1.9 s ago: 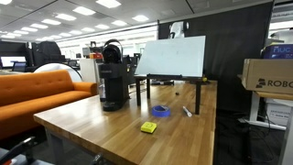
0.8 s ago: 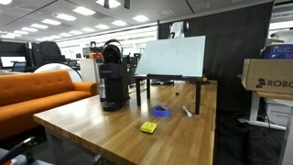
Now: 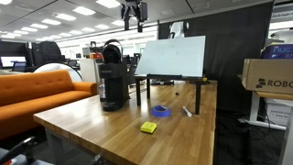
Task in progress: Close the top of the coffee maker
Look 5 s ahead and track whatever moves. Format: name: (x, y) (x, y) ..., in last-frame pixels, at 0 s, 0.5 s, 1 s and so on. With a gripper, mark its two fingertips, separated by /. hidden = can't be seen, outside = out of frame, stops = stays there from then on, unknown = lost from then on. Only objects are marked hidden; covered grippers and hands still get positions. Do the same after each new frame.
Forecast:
gripper: (141, 32)/(128, 31) (140, 31)/(128, 30) (140, 33)/(129, 30) (133, 43)/(124, 38) (131, 47)/(122, 42) (130, 50)/(122, 45) (134, 44)/(125, 38) (133, 43)/(124, 38) (130, 49)/(122, 44) (129, 51)/(121, 46) (128, 50)/(118, 44)

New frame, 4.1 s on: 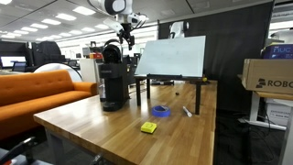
black coffee maker lid with handle: (112, 51) (112, 51) (111, 51) (111, 51) (110, 51) (110, 53) (109, 54) (107, 56) stops
gripper: (130, 50)/(122, 45) (129, 51)/(120, 45) (128, 50)/(118, 44) (128, 50)/(117, 44) (122, 55)/(109, 49) (120, 57)/(106, 51) (118, 59)/(104, 54) (116, 64)/(101, 59) (116, 64)/(101, 59) (118, 61)/(101, 59) (117, 61)/(101, 59)

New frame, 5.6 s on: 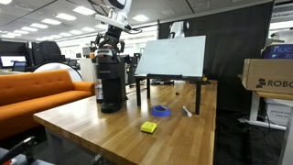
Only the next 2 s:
gripper: (115, 60)/(100, 55) (113, 60)/(98, 54) (110, 65)/(95, 59) (109, 65)/(96, 59) (110, 64)/(99, 58)

